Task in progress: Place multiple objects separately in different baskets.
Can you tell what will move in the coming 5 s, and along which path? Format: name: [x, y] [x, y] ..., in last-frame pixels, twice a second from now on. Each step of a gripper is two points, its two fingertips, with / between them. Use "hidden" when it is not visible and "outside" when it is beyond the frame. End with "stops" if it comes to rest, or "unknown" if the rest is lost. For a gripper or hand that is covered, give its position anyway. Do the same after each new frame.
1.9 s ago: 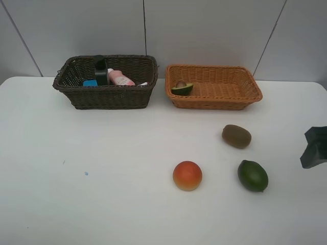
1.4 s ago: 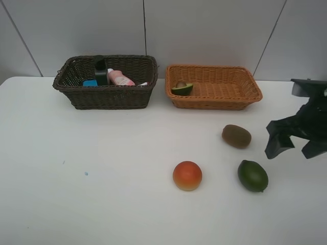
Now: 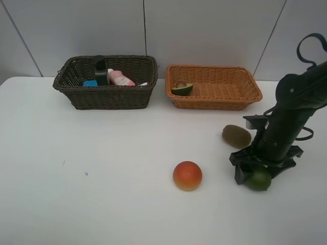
green lime: [256, 176] [263, 179] [241, 107] [216, 80] [211, 82] [210, 85] [209, 88] stops
brown kiwi: [237, 136] [237, 136] [237, 136] [237, 136] [237, 136] [237, 136] [237, 136] [237, 137] [237, 138] [240, 103] [235, 85]
black robot gripper: [239, 184]/[271, 178] [247, 187]/[275, 180] [225, 112]/[252, 108] [211, 82]/[236, 83] [214, 99]/[237, 95] [220, 123]/[242, 112] [228, 143]/[248, 125] [226, 150]/[247, 133] [227, 153]/[244, 137] [228, 113]/[250, 103] [228, 89]/[252, 85]

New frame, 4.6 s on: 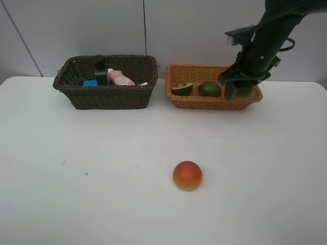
brown kiwi: [241, 89] [233, 84] [220, 80] [205, 80] hidden hidden hidden hidden hidden [208, 81] [208, 81]
red-orange peach: [188, 176] [188, 176] [188, 176] [188, 176] [188, 176] [188, 177] [188, 179] [188, 181] [208, 120] [241, 61] [246, 67]
black robot gripper: [228, 98]/[252, 90] [227, 86]/[252, 84] [222, 78]/[250, 79] [206, 109]/[236, 101] [182, 169]/[213, 147] [171, 179]/[202, 157] [172, 187]/[200, 168] [173, 196]/[198, 179] [194, 131]/[219, 118] [229, 66]/[253, 62] [235, 69]/[256, 71]

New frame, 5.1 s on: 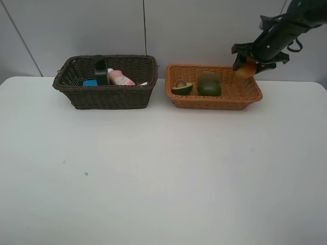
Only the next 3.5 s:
red-orange peach: [246, 68] [231, 82] [231, 86] [231, 84] [230, 81] stops
black robot gripper: [235, 70]/[255, 73] [233, 78]/[257, 82] [278, 73]/[307, 73] outside outside outside outside outside

